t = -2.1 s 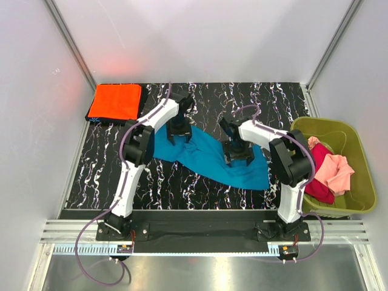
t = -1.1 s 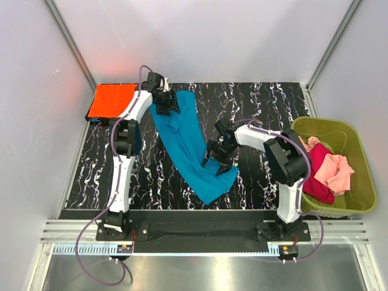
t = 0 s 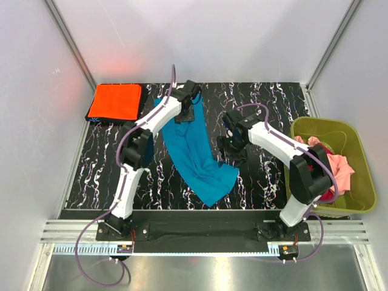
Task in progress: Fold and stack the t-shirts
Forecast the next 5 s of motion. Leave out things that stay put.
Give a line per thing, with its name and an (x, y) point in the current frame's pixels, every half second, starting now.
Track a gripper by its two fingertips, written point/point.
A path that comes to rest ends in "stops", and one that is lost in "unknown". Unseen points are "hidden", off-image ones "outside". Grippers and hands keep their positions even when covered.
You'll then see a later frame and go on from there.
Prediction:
robot's left gripper: (180, 123)/(187, 122) (183, 122)/(189, 120) (181, 117)/(194, 112) (162, 146)/(178, 145) (160, 192)/(174, 188) (170, 206)/(177, 201) (173, 209)/(179, 204) (174, 209)/(177, 206) (174, 209)/(176, 207) (176, 208)/(177, 207) (172, 205)/(172, 205)
robot's right gripper: (220, 167)/(234, 167) (221, 169)/(234, 169) (219, 172)/(229, 173) (211, 183)/(219, 185) (206, 189)/(219, 190) (225, 196)/(236, 197) (223, 196)/(233, 198) (222, 198)/(232, 200) (220, 197)/(229, 199) (220, 196)/(226, 197) (222, 195)/(222, 195)

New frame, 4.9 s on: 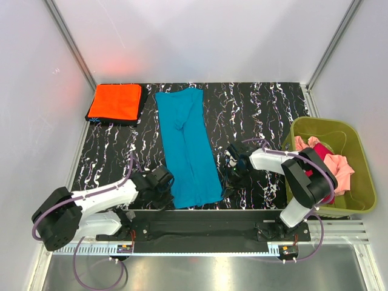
teal t-shirt: (187, 147) (186, 139) (184, 130) (183, 127) stops
robot's left gripper: (174, 208)/(174, 208) (173, 179)/(173, 179) (164, 145)/(164, 145) (161, 138)/(161, 138) (163, 137)/(163, 137) (163, 131)/(163, 131) (153, 115)/(160, 111) (171, 141)/(178, 139) (162, 161)/(175, 156) (160, 173)/(172, 164) (164, 168)/(173, 157)
robot's right gripper: (222, 196)/(222, 196) (212, 169)/(212, 169) (208, 137)/(208, 137) (206, 131)/(206, 131) (204, 132)/(204, 132) (206, 128)/(206, 128) (202, 114)/(206, 118) (206, 137)/(212, 139) (214, 153)/(223, 156) (211, 148)/(220, 154) (211, 148)/(219, 155)

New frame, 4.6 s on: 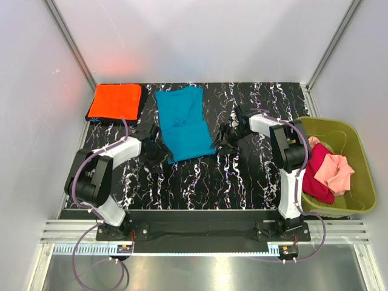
teal t-shirt: (184, 124) (184, 124) (184, 124) (184, 124) (184, 124) (184, 124) (185, 135) (189, 152) (191, 150) (190, 141) (192, 137)
robot's left gripper: (162, 171)/(173, 161) (165, 166)/(173, 158) (167, 164)/(173, 158) (170, 161)/(171, 161) (170, 161)/(170, 161) (171, 162)/(171, 162) (165, 171)/(165, 171) (165, 193)/(165, 193) (164, 166)/(164, 166) (170, 122)/(170, 122) (176, 116)/(176, 116)
robot's right gripper: (211, 148)/(219, 154) (211, 148)/(219, 155) (211, 148)/(219, 155) (211, 149)/(218, 156) (211, 150)/(217, 155) (213, 149)/(214, 151) (210, 164)/(210, 164) (216, 189)/(216, 189) (213, 168)/(213, 168) (214, 131)/(214, 131) (218, 124)/(218, 124)

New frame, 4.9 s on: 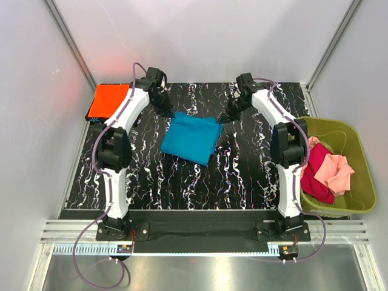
teal t-shirt: (192, 138) (193, 131) (193, 131) (193, 131) (193, 140) (193, 153) stops
robot's left gripper: (174, 117)/(174, 117) (173, 110)/(181, 106) (163, 113)/(172, 110) (170, 131)/(177, 129) (169, 144)/(175, 143) (166, 167)/(175, 166) (164, 133)/(174, 132) (167, 132)/(177, 132) (170, 136)/(178, 136) (175, 137)/(175, 137) (171, 129)/(171, 129)
robot's right gripper: (217, 124)/(217, 124) (218, 116)/(220, 118) (222, 122)/(230, 126) (199, 137)/(203, 138) (200, 149)/(203, 150) (212, 165)/(218, 167) (211, 134)/(219, 137) (213, 138)/(221, 141) (214, 138)/(220, 140) (215, 138)/(215, 139) (215, 134)/(215, 134)

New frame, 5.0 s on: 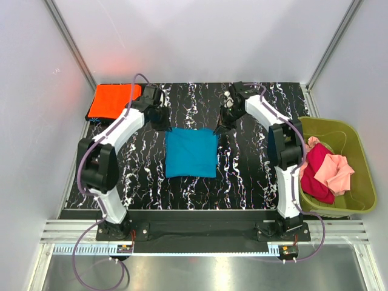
teal t-shirt: (191, 152) (188, 146) (186, 142) (185, 142) (183, 139) (183, 139) (183, 139) (182, 139) (183, 139) (186, 139) (193, 144)
robot's left gripper: (171, 130)/(171, 130) (167, 127)/(167, 127) (151, 117)/(164, 115) (168, 126)/(170, 126) (165, 124)/(170, 122) (163, 119)/(168, 117) (165, 145)/(167, 144) (164, 150)/(166, 149) (174, 147)/(178, 146) (170, 162)/(173, 160) (158, 132)/(170, 129)
robot's right gripper: (215, 135)/(215, 135) (207, 125)/(208, 125) (214, 114)/(221, 117) (196, 123)/(196, 123) (204, 124)/(204, 124) (199, 125)/(201, 125) (175, 149)/(175, 149) (184, 159)/(184, 159) (195, 162)/(195, 162) (201, 163)/(201, 163) (212, 170)/(212, 170)

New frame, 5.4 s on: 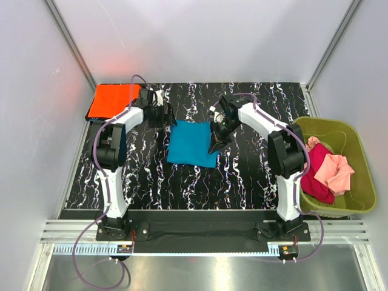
teal t-shirt: (193, 144) (193, 144) (193, 144) (193, 145) (177, 140) (158, 125) (140, 108) (134, 104) (127, 102) stops
robot's left gripper: (163, 126)/(176, 124) (170, 123)/(182, 123) (173, 125)/(180, 125) (176, 127)/(176, 127) (160, 123)/(160, 123) (144, 101)/(144, 101) (131, 84)/(131, 84) (127, 80)/(127, 80) (117, 77)/(117, 77) (115, 79)/(115, 79) (112, 78)/(113, 78)
robot's right gripper: (210, 153)/(210, 153) (213, 162)/(213, 162) (215, 165)/(215, 165) (218, 168)/(218, 168) (219, 171)/(219, 171) (214, 158)/(214, 158) (214, 162)/(214, 162) stops

